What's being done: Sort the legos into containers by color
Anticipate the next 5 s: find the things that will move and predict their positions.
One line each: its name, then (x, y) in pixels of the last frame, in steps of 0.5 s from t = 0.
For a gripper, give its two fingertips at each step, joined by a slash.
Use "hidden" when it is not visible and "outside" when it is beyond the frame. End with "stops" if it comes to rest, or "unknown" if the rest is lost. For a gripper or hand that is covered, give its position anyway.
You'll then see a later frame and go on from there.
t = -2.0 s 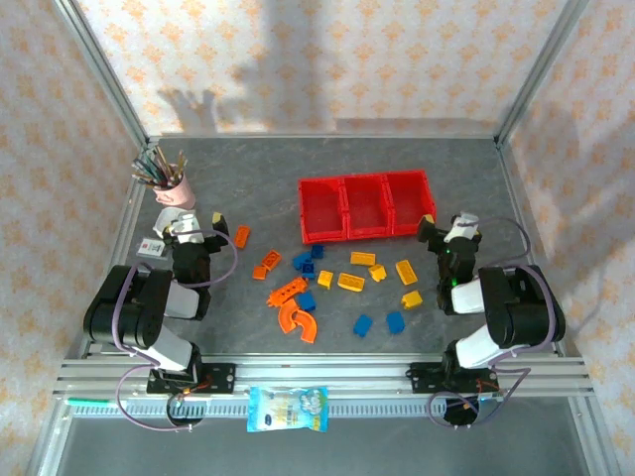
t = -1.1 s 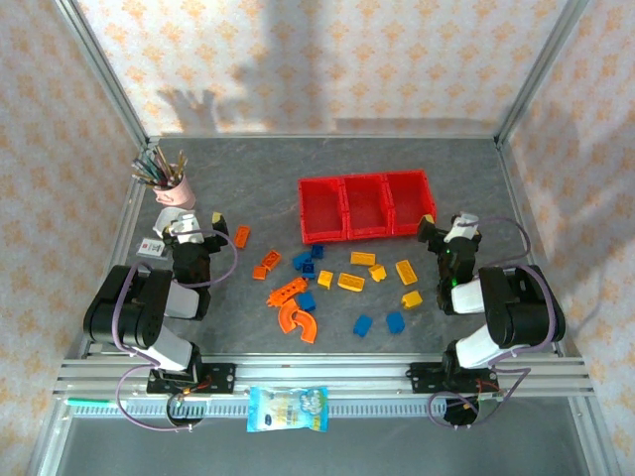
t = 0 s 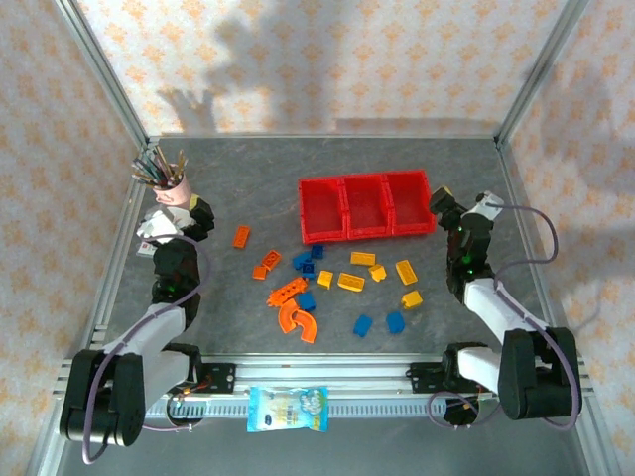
orange rectangular brick: (241, 236) (241, 236) hidden hidden hidden hidden hidden hidden hidden hidden (328, 205)
robot's left gripper: (160, 213)/(192, 197) (171, 224)/(196, 203) (219, 229)/(249, 214) (226, 235)/(257, 228) (233, 238)/(259, 235) (243, 237)/(257, 236) (247, 237)/(255, 236) (271, 212)/(279, 211) (321, 184)/(329, 183) (317, 199)/(330, 199) (310, 195)/(327, 194)
robot's right gripper: (446, 190)/(474, 208) (425, 196)/(450, 214) (359, 213)/(388, 220) (321, 230)/(351, 231) (315, 230)/(345, 230) (313, 232)/(344, 232) (310, 224)/(341, 224) (329, 208)/(360, 211) (360, 192)/(391, 200) (361, 193)/(392, 201) (353, 193)/(383, 199)

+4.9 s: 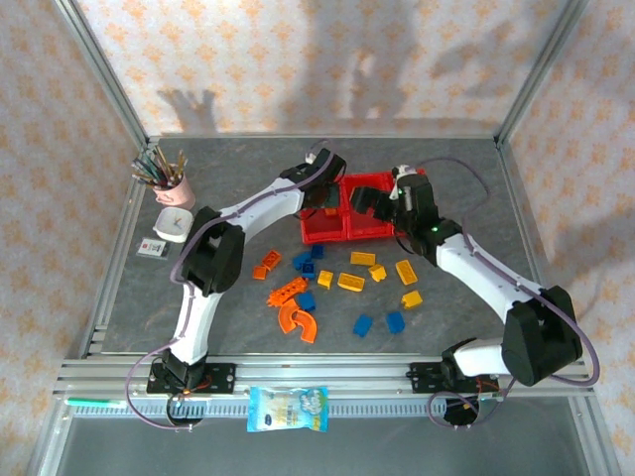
orange hollow brick: (271, 260) (271, 260) (271, 260) (271, 260) (272, 262) (273, 263) (272, 257) hidden hidden (317, 215) (317, 215)
robot's left gripper: (314, 197)/(331, 196) (278, 204)/(298, 203) (249, 241)/(272, 238) (257, 251)/(280, 250) (269, 254)/(288, 255) (269, 255)/(280, 256) (269, 249)/(278, 249) (283, 201)/(292, 200) (317, 184)/(326, 183) (316, 194)/(330, 194) (302, 193)/(320, 192)
robot's right gripper: (357, 194)/(387, 200) (323, 216)/(353, 216) (312, 235)/(341, 235) (312, 233)/(341, 234) (312, 233)/(342, 233) (312, 233)/(342, 234) (313, 233)/(343, 233) (329, 215)/(359, 219) (347, 202)/(377, 208) (349, 198)/(379, 205) (343, 202)/(374, 206)

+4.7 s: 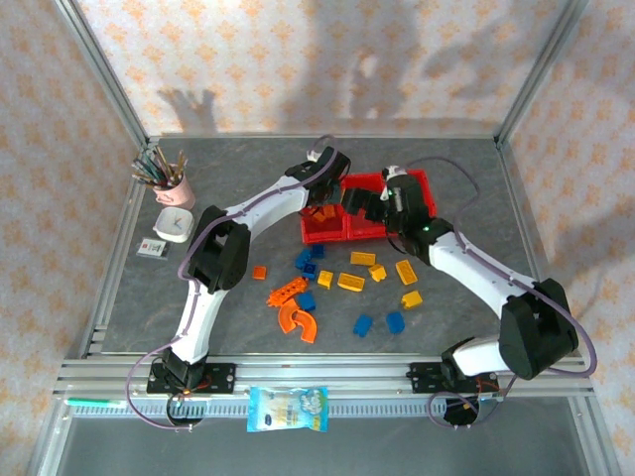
small orange square brick: (259, 272) (259, 272) (259, 272) hidden hidden hidden hidden hidden hidden hidden (323, 199)
robot's left gripper: (315, 193)/(331, 192) (285, 193)/(304, 191) (238, 252)/(261, 248) (239, 272)/(262, 268) (251, 273)/(267, 270) (256, 272)/(265, 270) (263, 249)/(272, 247) (306, 192)/(315, 190) (317, 194)/(330, 194) (310, 195)/(327, 195) (274, 233)/(292, 233)
robot's right gripper: (348, 195)/(379, 201) (331, 212)/(362, 214) (311, 247)/(342, 244) (308, 246)/(339, 244) (309, 246)/(339, 245) (308, 246)/(339, 245) (315, 233)/(346, 233) (336, 215)/(367, 219) (349, 208)/(380, 215) (351, 207)/(383, 212) (334, 232)/(365, 232)

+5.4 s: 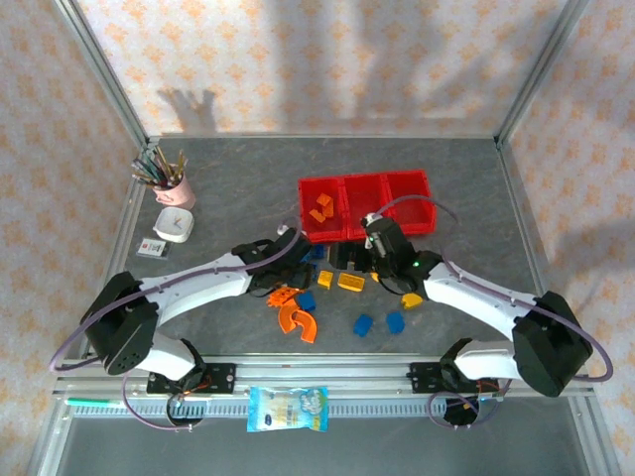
long orange lego piece: (287, 292) (287, 292) (274, 298) (272, 299) (272, 299) (269, 298) (274, 275) (295, 236) (324, 209) (328, 206) (329, 206)
orange curved lego piece: (287, 315) (287, 315) (287, 315) (287, 315) (286, 315) (282, 314) (282, 295) (284, 272) stops
robot's left gripper: (283, 268)/(304, 273) (286, 276)/(310, 283) (264, 276)/(288, 279) (260, 283)/(285, 284) (262, 291)/(281, 292) (264, 291)/(274, 291) (264, 265)/(273, 265) (281, 222)/(291, 222) (317, 195)/(326, 195) (315, 186)/(333, 185) (288, 202)/(309, 201)
robot's right gripper: (334, 252)/(365, 253) (337, 250)/(368, 251) (336, 249)/(367, 251) (335, 250)/(366, 252) (335, 250)/(366, 252) (334, 249)/(365, 251) (334, 241)/(364, 243) (348, 226)/(378, 232) (365, 215)/(394, 224) (361, 212)/(390, 220) (345, 226)/(375, 228)

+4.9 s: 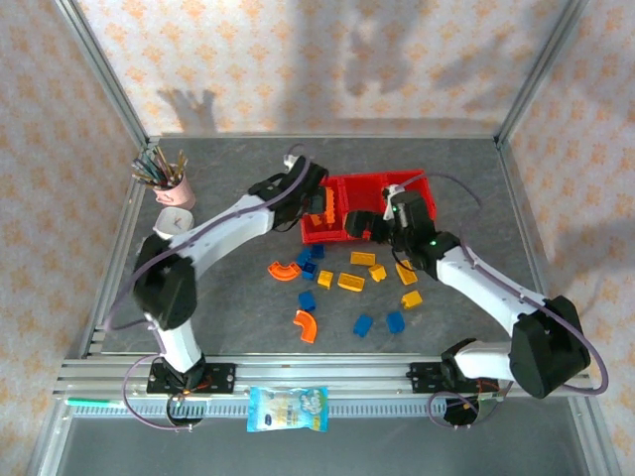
orange curved lego piece: (284, 272) (284, 272) (284, 272) (285, 272) (286, 272) (285, 273) (285, 273) (290, 265) (310, 230) (318, 211) hidden
robot's left gripper: (297, 197)/(317, 196) (258, 250)/(285, 251) (255, 266)/(284, 263) (260, 268)/(280, 256) (261, 270)/(279, 256) (266, 270)/(280, 261) (267, 270)/(277, 264) (270, 263)/(278, 258) (285, 205)/(293, 202) (307, 189)/(323, 189) (295, 192)/(317, 193)
robot's right gripper: (350, 219)/(380, 223) (329, 244)/(360, 244) (328, 250)/(359, 251) (328, 252)/(358, 252) (323, 253)/(353, 250) (323, 254)/(353, 251) (323, 254)/(353, 251) (325, 247)/(355, 245) (349, 217)/(379, 222) (358, 212)/(387, 219) (351, 216)/(381, 220)

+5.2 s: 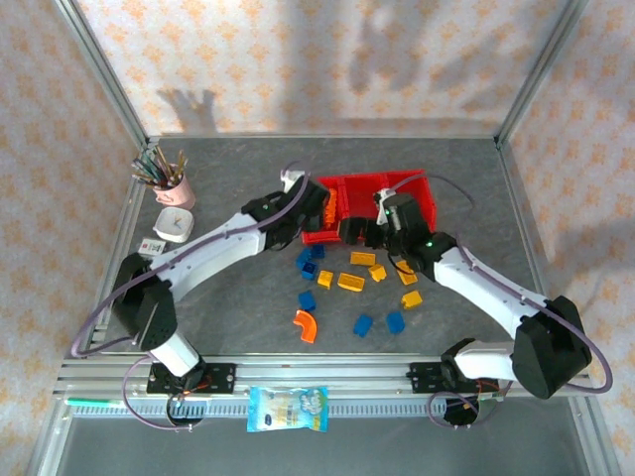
orange curved lego piece: (307, 325) (307, 325) (307, 325) (307, 325) hidden hidden hidden (324, 210) (321, 214) hidden hidden
robot's left gripper: (289, 210)/(313, 211) (287, 281)/(315, 280) (289, 319)/(319, 318) (295, 327)/(320, 326) (296, 326)/(311, 325) (292, 291)/(306, 289) (308, 200)/(322, 198) (311, 192)/(332, 192) (316, 208)/(343, 208) (311, 231)/(345, 230) (310, 230)/(345, 229)
robot's right gripper: (344, 227)/(374, 229) (339, 273)/(368, 271) (342, 275)/(371, 274) (343, 275)/(372, 275) (345, 273)/(374, 273) (349, 255)/(377, 258) (363, 233)/(393, 240) (366, 228)/(397, 235) (390, 244)/(423, 255) (396, 265)/(419, 272) (403, 272)/(414, 275)

